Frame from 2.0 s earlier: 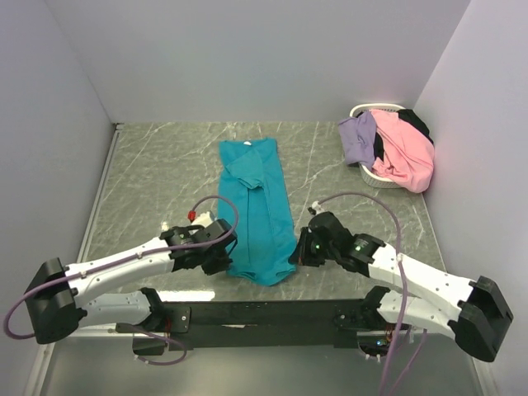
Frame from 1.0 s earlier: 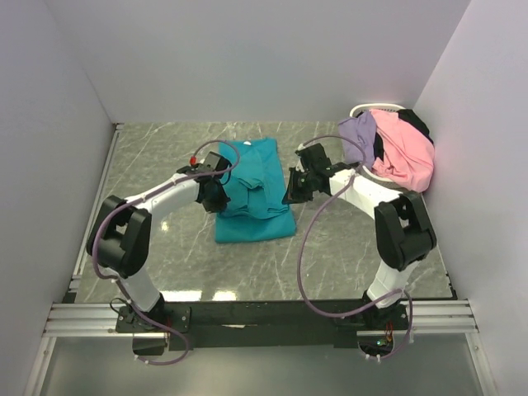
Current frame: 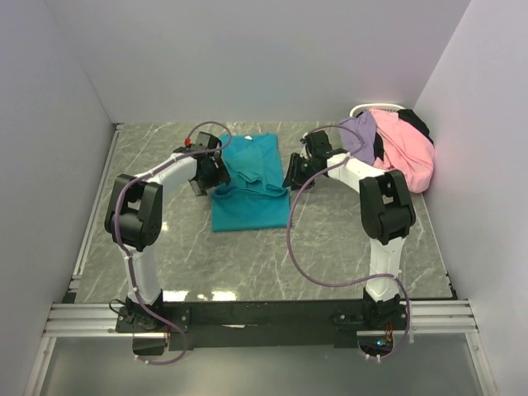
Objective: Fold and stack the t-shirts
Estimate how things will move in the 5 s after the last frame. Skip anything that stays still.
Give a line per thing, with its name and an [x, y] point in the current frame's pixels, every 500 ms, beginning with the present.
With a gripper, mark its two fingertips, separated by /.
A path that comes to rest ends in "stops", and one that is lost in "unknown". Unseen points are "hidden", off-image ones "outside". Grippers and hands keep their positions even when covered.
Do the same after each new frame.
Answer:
teal t-shirt: [250, 185] [250, 185] [250, 185] [249, 185] [247, 185] [247, 185] [247, 185] [247, 185] [247, 185] [247, 186] [245, 197]
robot's left gripper: [207, 194]/[226, 184] [208, 189]/[228, 178] [218, 203]/[236, 193] [220, 189]/[238, 180] [211, 190]/[231, 181] [196, 225]/[218, 213] [204, 223]/[224, 211] [210, 222]/[227, 210] [218, 223]/[221, 221] [220, 223]/[220, 223] [218, 238]/[218, 238]
robot's right gripper: [283, 186]/[291, 188] [279, 179]/[288, 181] [270, 189]/[278, 191] [276, 180]/[284, 182] [286, 184]/[295, 186] [291, 215]/[300, 218] [285, 218]/[293, 221] [273, 218]/[281, 222] [272, 221]/[276, 223] [276, 224]/[276, 224] [281, 226]/[281, 226]

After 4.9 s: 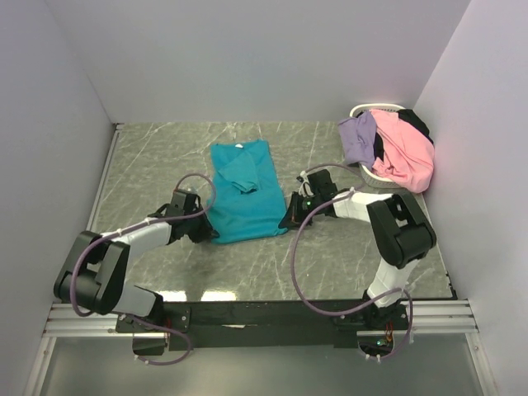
teal t-shirt: [245, 195] [248, 212] [252, 222] [252, 207] [251, 197] [252, 184] [250, 162] [249, 146] stops
robot's left gripper: [218, 235]/[218, 235] [219, 253]/[219, 253] [217, 251]/[217, 251] [223, 223]/[223, 223] [219, 194]/[219, 194] [223, 175]/[223, 175] [220, 151]/[220, 151] [211, 135]/[226, 123] [206, 140]/[221, 128] [225, 120]/[234, 111] [229, 125]/[235, 115]
robot's right gripper: [280, 226]/[280, 226] [282, 243]/[282, 243] [284, 256]/[284, 256] [275, 226]/[275, 226] [276, 199]/[276, 199] [276, 180]/[276, 180] [276, 156]/[276, 156] [281, 129]/[292, 140] [277, 128]/[289, 136] [259, 126]/[269, 132] [264, 125]/[275, 133]

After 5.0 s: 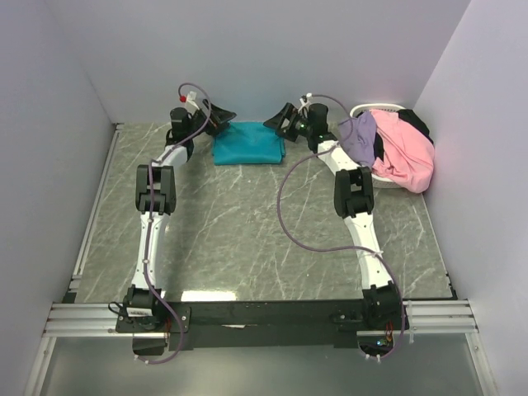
teal t-shirt: [248, 144] [248, 144] [248, 144] [248, 144] [247, 147] [253, 172] [260, 223] [257, 230] stops
robot's left gripper: [229, 125]/[235, 115] [219, 135]/[229, 124] [207, 154]/[222, 143] [207, 152]/[224, 142] [222, 155]/[231, 150] [230, 177]/[232, 176] [232, 233]/[236, 232] [214, 217]/[237, 208] [228, 213]/[250, 206] [234, 200]/[256, 194] [220, 195]/[243, 190]
robot's right gripper: [264, 125]/[275, 133] [272, 127]/[286, 133] [275, 139]/[291, 146] [272, 143]/[286, 152] [266, 155]/[270, 157] [270, 183]/[270, 183] [283, 234]/[290, 236] [291, 208]/[299, 210] [281, 218]/[285, 219] [282, 211]/[286, 212] [290, 209]/[294, 210]

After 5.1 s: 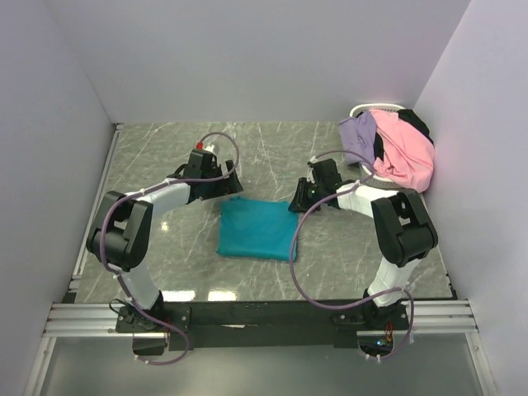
robot's left gripper: [220, 194]/[242, 188] [228, 184]/[250, 182] [226, 212]/[248, 207] [226, 204]/[248, 199] [230, 211]/[252, 207] [223, 243]/[245, 236] [215, 226]/[238, 220] [208, 224]/[233, 216] stops
robot's right gripper: [290, 208]/[294, 209] [288, 196]/[296, 197] [282, 204]/[290, 205] [282, 209]/[290, 210] [269, 241]/[277, 241] [278, 260]/[287, 261] [284, 243]/[299, 245] [291, 233]/[308, 236] [278, 215]/[294, 219] [271, 199]/[287, 202] [299, 169]/[326, 172]

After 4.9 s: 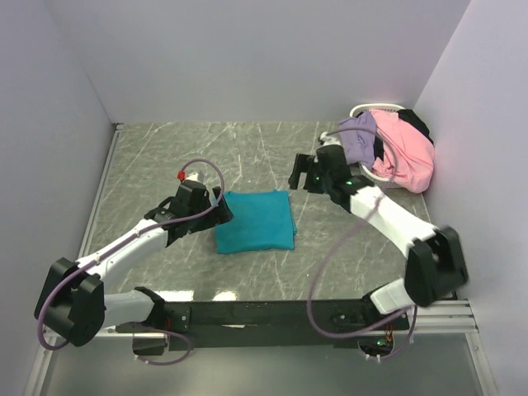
teal t-shirt: [254, 222] [254, 222] [254, 222] [254, 222] [255, 222] [254, 216] [238, 164] [201, 142] [168, 141] [152, 137] [145, 138]
robot's left gripper: [207, 223]/[232, 215] [205, 206]/[226, 194] [185, 198]/[206, 182] [184, 219]/[207, 204] [198, 232]/[218, 218] [237, 221]/[251, 214] [245, 172]/[245, 172] [176, 129]/[176, 129] [143, 142]/[143, 141] [127, 134]/[128, 134] [112, 140]/[131, 133]
robot's right gripper: [290, 181]/[314, 184] [316, 177]/[343, 183] [321, 179]/[349, 184] [314, 184]/[341, 187] [308, 190]/[335, 192] [306, 193]/[332, 195] [305, 196]/[332, 198] [298, 202]/[323, 203] [289, 201]/[313, 201] [282, 202]/[305, 202] [279, 203]/[302, 202]

